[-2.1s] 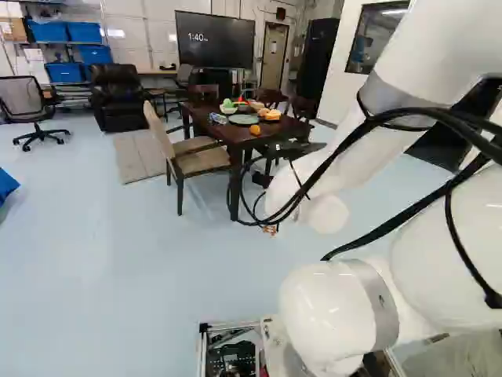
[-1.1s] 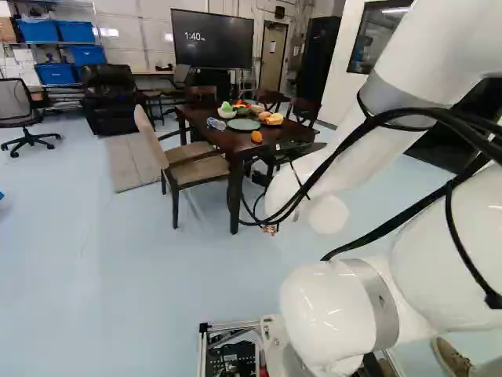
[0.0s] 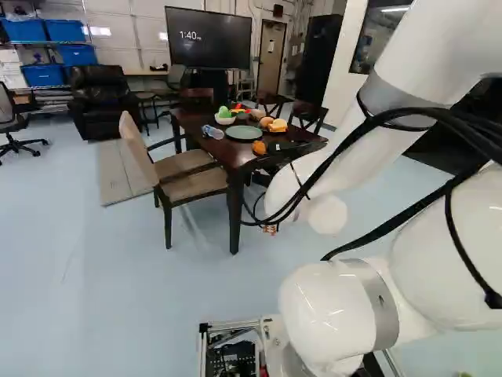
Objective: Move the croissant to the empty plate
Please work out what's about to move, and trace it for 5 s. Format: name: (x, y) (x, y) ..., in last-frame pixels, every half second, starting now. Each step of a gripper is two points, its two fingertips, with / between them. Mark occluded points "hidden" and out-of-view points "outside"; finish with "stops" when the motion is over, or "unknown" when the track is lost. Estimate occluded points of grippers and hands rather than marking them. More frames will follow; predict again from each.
orange-brown croissant: (259, 148) (261, 154) (262, 159) stops
robot's right gripper: (259, 173)/(293, 173) (259, 173)/(293, 173) (259, 173)/(293, 173) (259, 173)/(293, 173) (259, 165)/(293, 165) (259, 152)/(292, 152) (262, 142)/(294, 143) (264, 140)/(295, 141) (262, 140)/(292, 141) (260, 141)/(289, 141) (258, 142)/(287, 143)

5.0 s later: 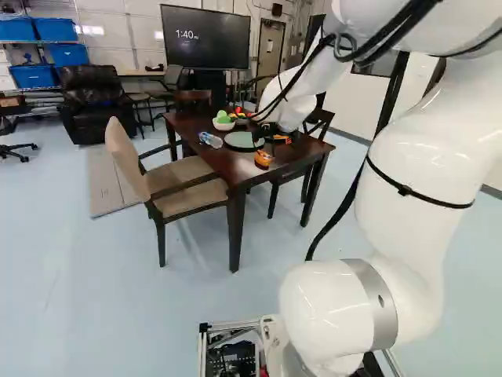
robot's right gripper: (258, 142)/(287, 143) (255, 146)/(282, 147) (251, 143)/(277, 144) (250, 145)/(276, 146) (249, 147)/(275, 147) (249, 150)/(275, 150) (250, 151)/(275, 151) (250, 150)/(275, 149) (250, 151)/(275, 150) (250, 154)/(275, 151) (251, 156)/(276, 153)

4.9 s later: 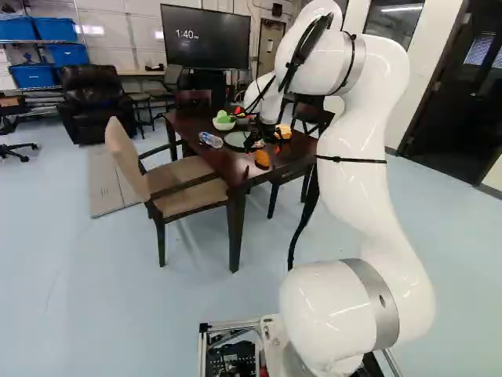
orange-brown croissant: (262, 159) (262, 159) (262, 159) (263, 158) (263, 158) (263, 155) (264, 148) (265, 141) (263, 138) stops
robot's right gripper: (251, 156)/(276, 153) (251, 156)/(276, 153) (252, 157)/(274, 154) (255, 158)/(271, 156) (257, 158)/(269, 156) (257, 155)/(270, 153) (258, 148)/(271, 146) (259, 141)/(272, 139) (257, 138)/(270, 136) (254, 136)/(267, 135) (253, 137)/(265, 136)

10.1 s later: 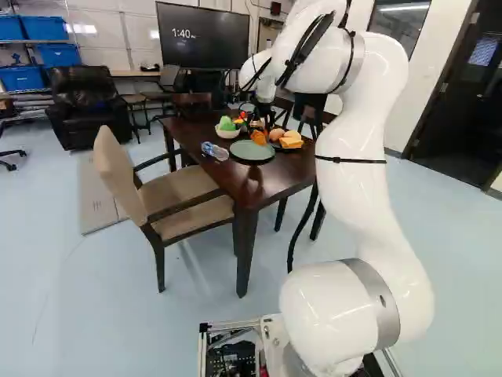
orange-brown croissant: (259, 138) (259, 137) (258, 137) (257, 139) (255, 145) (255, 147) (255, 149) stops
robot's right gripper: (253, 138)/(265, 136) (253, 138)/(265, 136) (252, 137)/(265, 136) (251, 140)/(264, 138) (249, 145)/(261, 144) (248, 148)/(262, 146) (243, 147)/(267, 144) (244, 143)/(268, 140) (247, 145)/(272, 142) (248, 149)/(275, 146) (250, 154)/(277, 150)

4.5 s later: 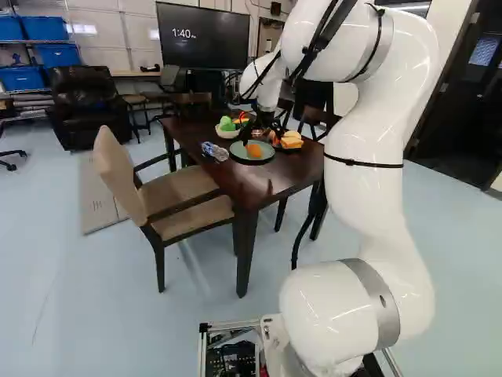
robot's right gripper: (248, 149)/(275, 146) (250, 154)/(277, 150) (250, 157)/(279, 153) (250, 157)/(279, 153) (252, 161)/(282, 157) (257, 166)/(289, 161) (262, 169)/(295, 165) stops

